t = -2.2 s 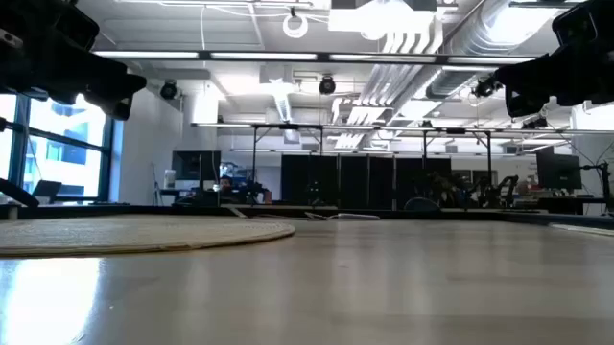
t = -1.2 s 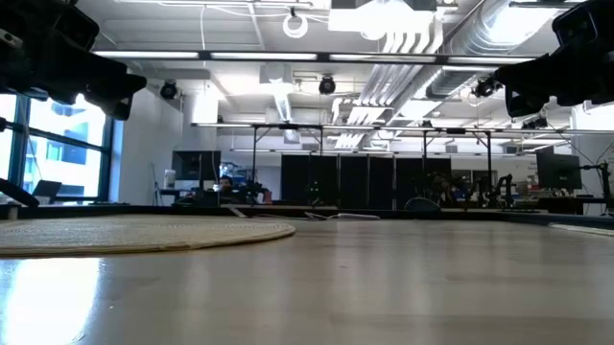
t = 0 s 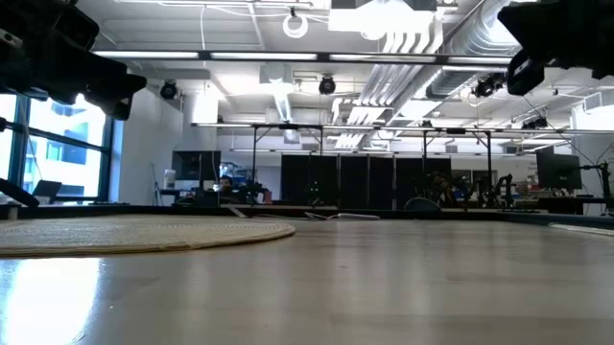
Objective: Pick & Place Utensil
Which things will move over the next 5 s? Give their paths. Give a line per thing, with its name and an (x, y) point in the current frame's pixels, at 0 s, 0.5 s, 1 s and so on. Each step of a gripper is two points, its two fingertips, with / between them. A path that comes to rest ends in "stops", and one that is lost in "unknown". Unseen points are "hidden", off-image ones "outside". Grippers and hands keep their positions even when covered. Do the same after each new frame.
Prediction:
robot's right gripper: (498, 12)/(497, 14) (477, 22)/(476, 23) (437, 4)/(437, 4) (434, 10)/(434, 10) (541, 48)/(541, 48) outside outside outside outside outside outside

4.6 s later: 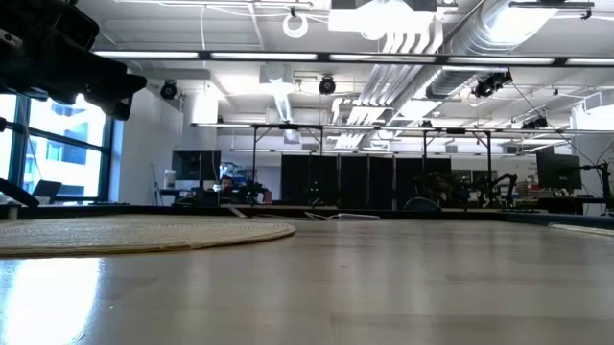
white ribbed bowl: hidden hidden hidden hidden hidden (578, 127) (489, 144) (419, 152) (356, 148) (284, 147) (215, 154)
robot's right gripper: outside outside outside outside outside outside (476, 108)/(476, 108) (424, 126)/(424, 126) (426, 138)/(425, 138) (323, 162)/(321, 161) (263, 146)/(263, 145)

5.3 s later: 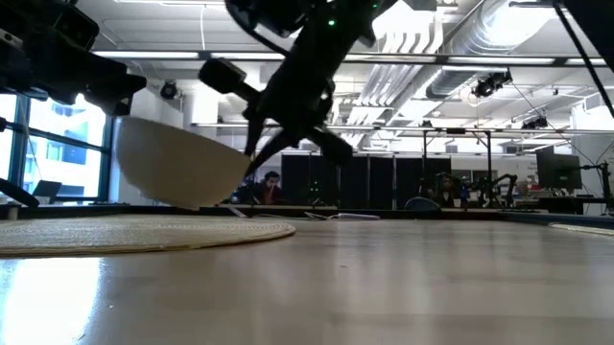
white ribbed bowl: (181, 162) (155, 171) (152, 172) (149, 181) (139, 190) (132, 190) stops
robot's right gripper: (241, 173)/(241, 172) (216, 184)/(215, 184) (214, 184)/(211, 182) (214, 196)/(206, 189) (211, 188)/(195, 171) (210, 175)/(195, 157) (256, 133)/(256, 125) (297, 147)/(307, 147) (317, 148)/(325, 149) (432, 144)/(436, 139) (533, 152)/(544, 149)

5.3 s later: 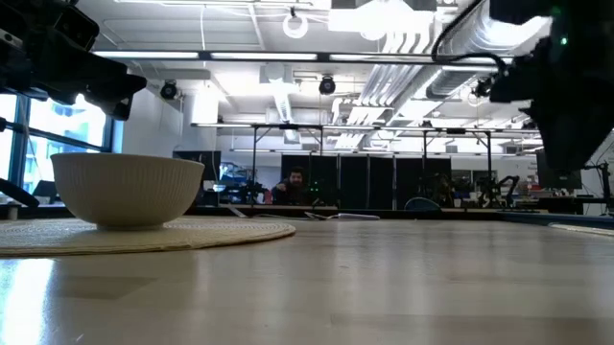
robot's left gripper: (142, 85)/(124, 74) (142, 85)/(124, 74) (141, 70)/(122, 55) (108, 16)/outside outside outside outside stops
robot's right gripper: (559, 172)/(575, 170) (549, 210)/(566, 208) (539, 211)/(555, 209) (529, 210)/(545, 209) (514, 207)/(530, 208) (504, 205)/(520, 207) (501, 205)/(517, 207) (494, 202)/(509, 204) (468, 191)/(482, 194) (463, 189)/(477, 192) (460, 187)/(473, 190)

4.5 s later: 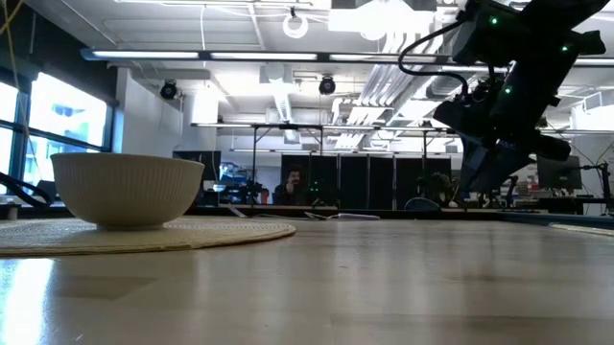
white ribbed bowl: (129, 190) (129, 190) (129, 190) (129, 190) (130, 190) (134, 190) (139, 190) stops
round woven placemat: (120, 233) (120, 233) (120, 233) (120, 233) (121, 233) (125, 233) (129, 232) stops
robot's right gripper: (463, 189)/(477, 192) (460, 187)/(473, 190) (459, 186)/(473, 190) (459, 186)/(472, 189) (457, 184)/(471, 187) (455, 183)/(469, 186) (455, 183)/(468, 186) (454, 183)/(467, 186) (451, 181)/(464, 185) (451, 181)/(464, 185) (443, 178)/(457, 182)

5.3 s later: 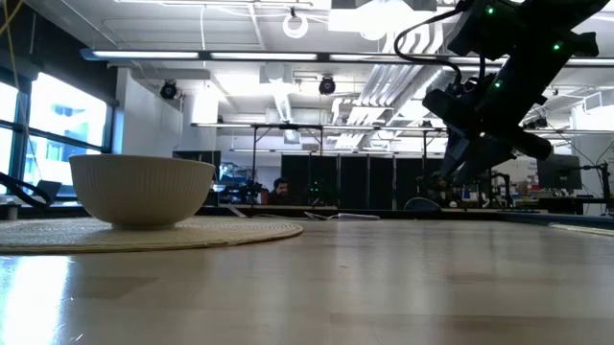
blue faceted tumbler: hidden hidden (2, 53) (5, 79) (27, 112) (45, 124) (143, 137) (309, 171) (348, 194) (351, 193) (353, 192)
robot's left gripper: outside outside outside outside outside (33, 170)/outside (49, 197)/outside (70, 209)/outside (70, 210)/outside (101, 230)/(52, 259) (97, 236)/(35, 262)
robot's right gripper: (443, 178)/(456, 182) (444, 180)/(458, 184) (446, 182)/(459, 187) (446, 181)/(459, 187) (438, 177)/(451, 183) (438, 177)/(451, 183) (437, 176)/(450, 182) (435, 176)/(448, 182) (405, 133)/(411, 144) (389, 25)/(384, 49) outside

